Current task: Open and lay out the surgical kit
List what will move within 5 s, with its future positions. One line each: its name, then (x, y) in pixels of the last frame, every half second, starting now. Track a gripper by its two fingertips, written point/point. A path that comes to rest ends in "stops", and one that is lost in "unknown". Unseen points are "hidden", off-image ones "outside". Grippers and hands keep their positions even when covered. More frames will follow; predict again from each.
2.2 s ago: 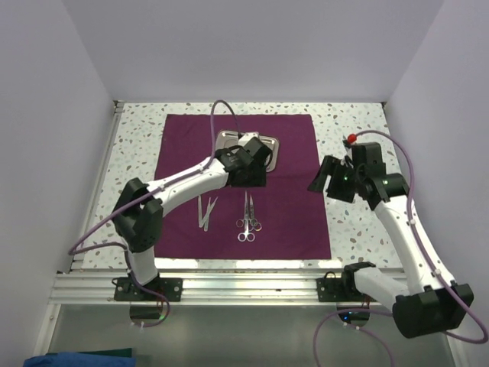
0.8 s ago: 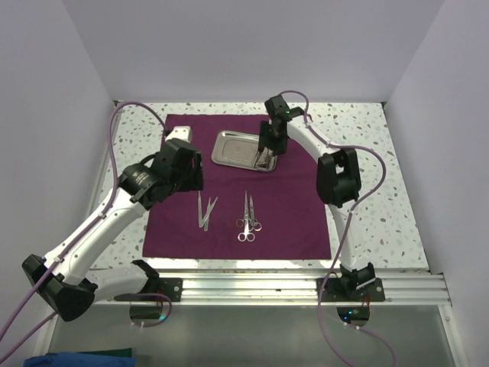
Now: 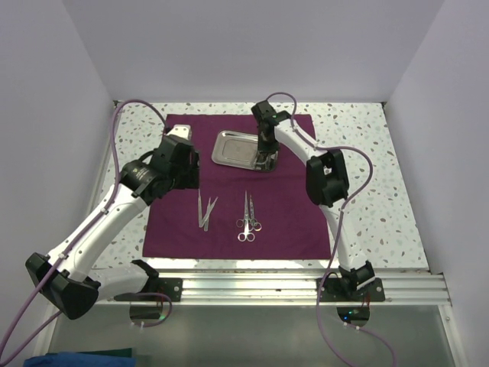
steel tweezers: (267, 152) (267, 152) (285, 146) (286, 185) (281, 201) (279, 208) stops
thin steel tweezers: (259, 154) (259, 154) (259, 154) (259, 154) (259, 154) (259, 154) (259, 154) (260, 152) (265, 142) (270, 132) (279, 139)
robot's left gripper: (172, 177)/(194, 178) (173, 177)/(195, 179) (177, 176)/(200, 177) (182, 176)/(210, 176) (182, 176)/(210, 176) (173, 172)/(202, 172) (165, 174)/(193, 174) (162, 176)/(190, 177) stops
robot's right gripper: (266, 156)/(267, 156) (268, 154)/(268, 154) (285, 140)/(285, 140) (283, 207)/(283, 207) (263, 182)/(286, 184) (254, 148)/(264, 149) (259, 150)/(269, 151) (261, 151)/(267, 151) (263, 150)/(263, 150) (261, 142)/(261, 142) (282, 136)/(282, 136)

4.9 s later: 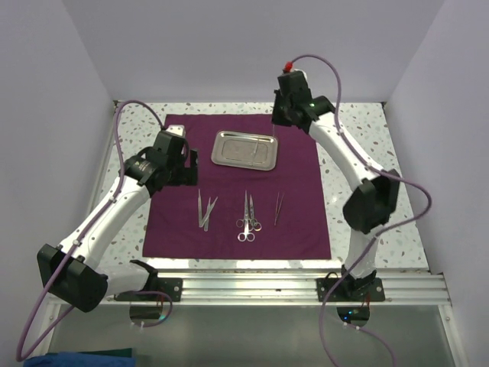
steel tweezers: (279, 208) (279, 208) (267, 207) (264, 206) (264, 206) (264, 206) (264, 206) (264, 206) (263, 204) (278, 200) (285, 209)
thin steel tweezers: (274, 125) (289, 200) (284, 208) stops
robot's right gripper: (274, 120)/(274, 120) (291, 205)/(291, 205) (278, 204)/(288, 206) (261, 162)/(282, 166) (261, 193)/(278, 192) (257, 196)/(270, 193) (257, 205)/(268, 200) (256, 211)/(266, 206) (263, 207)/(263, 207) (270, 188)/(270, 188) (285, 214)/(285, 214)

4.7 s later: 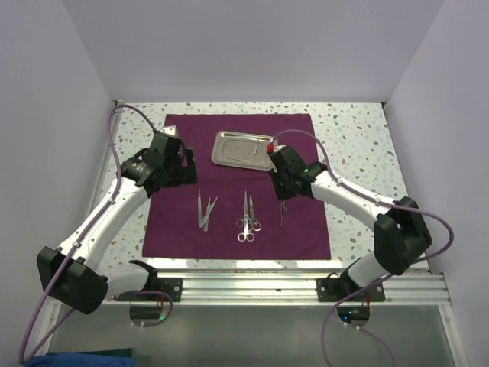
steel tweezers: (283, 198) (287, 214) stops
flat steel scalpel handle: (254, 151) (254, 151) (254, 151) (254, 151) (254, 152) (254, 151) (262, 140) (291, 190) (294, 206) (291, 210) (291, 210)
robot's left gripper: (164, 181)/(192, 177) (167, 184)/(194, 180) (164, 185)/(191, 181) (160, 185)/(188, 181) (156, 186)/(184, 183) (154, 186)/(183, 184) (155, 186)/(184, 184) (160, 182)/(188, 179) (165, 176)/(193, 172) (165, 175)/(192, 171) (168, 168)/(195, 163)
robot's right gripper: (279, 196)/(279, 196) (281, 214)/(287, 213) (267, 185)/(283, 182) (244, 146)/(259, 144) (248, 145)/(262, 145) (255, 144)/(255, 144) (251, 123)/(252, 123) (291, 180)/(291, 180) (292, 193)/(293, 193) (283, 187)/(304, 187) (296, 157)/(323, 156)

